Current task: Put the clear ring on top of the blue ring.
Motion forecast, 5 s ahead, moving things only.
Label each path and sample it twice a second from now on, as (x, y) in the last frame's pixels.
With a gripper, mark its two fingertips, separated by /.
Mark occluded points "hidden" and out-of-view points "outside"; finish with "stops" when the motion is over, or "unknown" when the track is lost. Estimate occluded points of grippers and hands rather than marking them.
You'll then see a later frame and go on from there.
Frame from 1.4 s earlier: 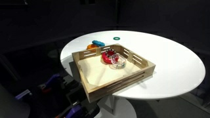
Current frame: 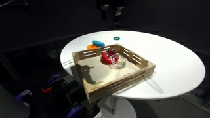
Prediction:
clear ring with beads: (118, 61) (118, 61) (118, 61) (118, 61) (119, 61) (121, 63) (125, 67) stops
black and white striped ring: (111, 53) (111, 53) (111, 53) (111, 53) (111, 53) (112, 53) (114, 55) stops
gripper: (116, 23)/(105, 22) (123, 37)/(111, 34) (123, 39)/(112, 35) (125, 48)/(116, 42) (124, 59)/(116, 52) (123, 65)/(117, 59) (123, 61)/(121, 59) (123, 60)/(123, 59) (125, 63)/(120, 58) (125, 68)/(118, 61) (124, 68)/(120, 64)

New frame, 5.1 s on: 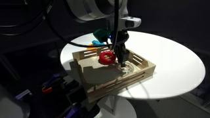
clear ring with beads: (125, 68) (127, 61) (126, 51) (121, 40) (120, 37) (116, 38) (110, 38) (104, 38) (100, 38) (100, 40) (106, 41)
gripper: (123, 68)/(121, 65) (125, 63)/(123, 61) (125, 50)/(123, 48) (119, 38)/(118, 36) (119, 37)/(117, 35) (115, 38)/(113, 36) (109, 37)/(107, 36) (102, 36)/(101, 34) (98, 37)/(97, 36) (99, 38)/(95, 36) (105, 33)/(98, 29)

